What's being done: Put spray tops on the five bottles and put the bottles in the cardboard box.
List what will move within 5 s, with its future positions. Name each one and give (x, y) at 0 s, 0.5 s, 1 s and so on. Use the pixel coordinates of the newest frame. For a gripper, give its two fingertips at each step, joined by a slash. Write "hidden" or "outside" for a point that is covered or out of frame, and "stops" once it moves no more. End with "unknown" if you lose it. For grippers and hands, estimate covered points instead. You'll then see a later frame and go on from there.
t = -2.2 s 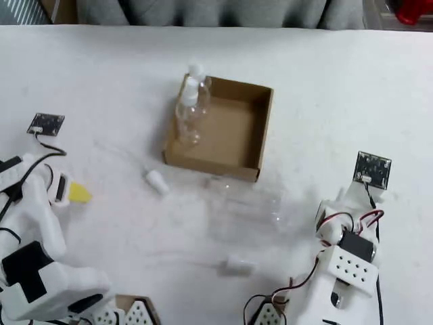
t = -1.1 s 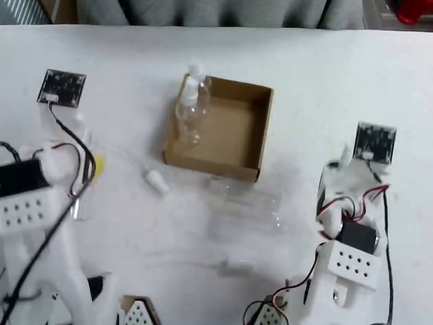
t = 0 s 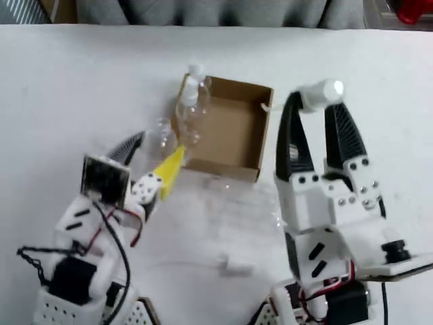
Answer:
clear plastic bottle: (155, 156) (162, 162) (164, 162) stops
white spray top: (317, 96) (228, 69) (212, 69) (197, 68) (192, 73) (182, 98) (176, 114) (178, 115) (181, 126) stops
left gripper: (144, 131)/(184, 145) (155, 137)/(193, 152) (157, 138)/(193, 153) (159, 138)/(194, 154) stops
right gripper: (296, 91)/(332, 97) (204, 73)/(248, 66) (192, 72)/(229, 64) (180, 70)/(210, 63) (176, 76)/(205, 67) (168, 101)/(194, 92) (158, 125)/(179, 114) (165, 119)/(180, 108) (197, 80)/(206, 77) (173, 98)/(180, 96) (173, 98)/(179, 96)

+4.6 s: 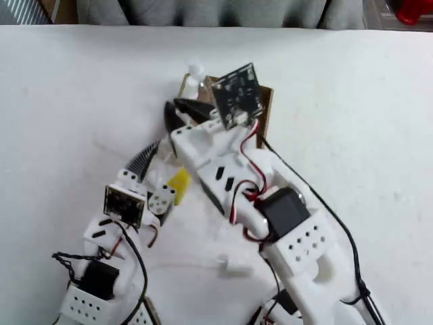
clear plastic bottle: (167, 162) (167, 162) (167, 162) (163, 163) (173, 158) (183, 152) (179, 144) (175, 137) (172, 137) (171, 136) (174, 134)
white spray top: (179, 127) (179, 127) (179, 127) (166, 121) (175, 117) (182, 114) (168, 113) (157, 113) (159, 116) (159, 115) (168, 105)
left gripper: (160, 140)/(196, 154) (160, 140)/(196, 155) (160, 142)/(196, 156) (152, 138)/(189, 150) (159, 136)/(199, 147) (166, 133)/(207, 144) (156, 125)/(199, 133) (149, 118)/(191, 125) (149, 118)/(189, 123) (149, 115)/(189, 123) (157, 111)/(194, 119)
right gripper: (168, 102)/(175, 100) (174, 97)/(180, 95) (219, 128)/(225, 127) (193, 166)/(199, 163) (179, 187)/(185, 179) (170, 199)/(178, 188) (177, 189)/(183, 182) (193, 180)/(198, 177) (246, 176)/(251, 175) (294, 186)/(300, 185) (297, 194)/(303, 193)

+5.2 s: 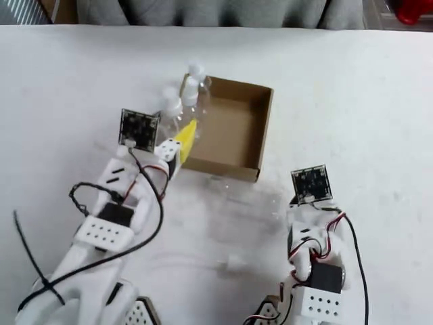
clear plastic bottle: (176, 133) (178, 134) (180, 136) (181, 138) (181, 137) (181, 137) stops
white spray top: (172, 104) (177, 105) (180, 109) (181, 111) (182, 110) (182, 111) (183, 112) (185, 113) stops
left gripper: (160, 111)/(196, 119) (164, 114)/(200, 122) (167, 120)/(201, 128) (168, 122)/(201, 131) (168, 121)/(202, 130) (165, 120)/(203, 131) (163, 120)/(204, 132) (162, 120)/(208, 136) (160, 121)/(208, 141) (155, 128)/(199, 149) (148, 146)/(180, 161)

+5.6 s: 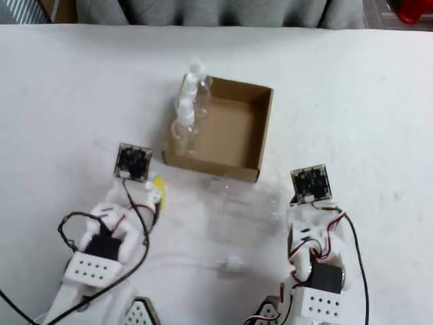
clear plastic bottle: (248, 218) (248, 218) (244, 218) (241, 218) (237, 217) (223, 212) stops
left gripper: (140, 167)/(158, 175) (143, 171)/(157, 176) (145, 180)/(157, 185) (147, 189)/(158, 195) (149, 198)/(158, 204) (148, 198)/(158, 203) (148, 198)/(158, 204) (166, 210)/(175, 217) (189, 223)/(196, 234) (222, 259)/(218, 274) (239, 250)/(235, 271)
right gripper: (297, 193)/(303, 192) (325, 199)/(332, 200) (308, 204)/(313, 204) (290, 210)/(295, 208) (272, 215)/(277, 212) (284, 212)/(289, 209) (310, 216)/(316, 213) (319, 216)/(325, 214) (323, 215)/(329, 214) stops

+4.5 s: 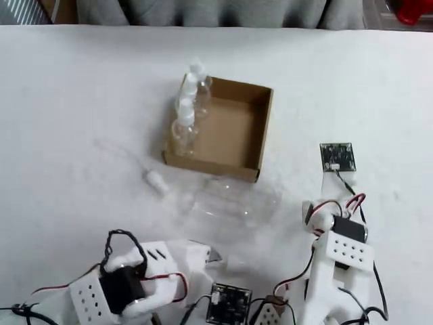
left gripper: (222, 259)/(218, 274) (239, 250)/(235, 271) (237, 251)/(233, 273) (233, 252)/(226, 280) (238, 255)/(235, 276) (237, 257)/(234, 272) (235, 257)/(233, 272) (220, 235)/(223, 249) (205, 214)/(212, 225) (185, 196)/(196, 205) (144, 192)/(156, 199)
right gripper: (325, 214)/(331, 213) (325, 214)/(331, 213) (325, 214)/(331, 214) (325, 216)/(332, 215) (323, 215)/(329, 215) (323, 215)/(329, 215) (323, 215)/(329, 215) (323, 215)/(329, 215) (323, 215)/(329, 215) (317, 213)/(323, 212) (287, 204)/(293, 201)

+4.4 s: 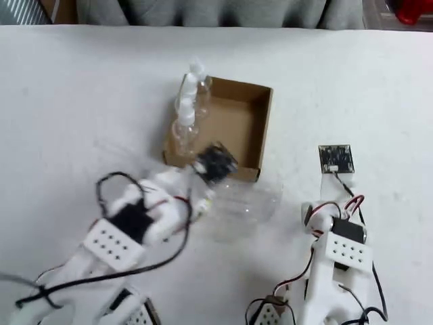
left gripper: (193, 196)/(204, 207) (152, 193)/(164, 200) (111, 190)/(124, 193) (70, 186)/(85, 187) stops
right gripper: (323, 215)/(329, 215) (293, 206)/(299, 204) (262, 197)/(269, 193) (232, 188)/(239, 181) (200, 204)/(206, 195) (194, 214)/(201, 202) (207, 221)/(214, 204) (220, 227)/(227, 205) (217, 230)/(220, 201) (219, 227)/(220, 199) (250, 220)/(250, 192)

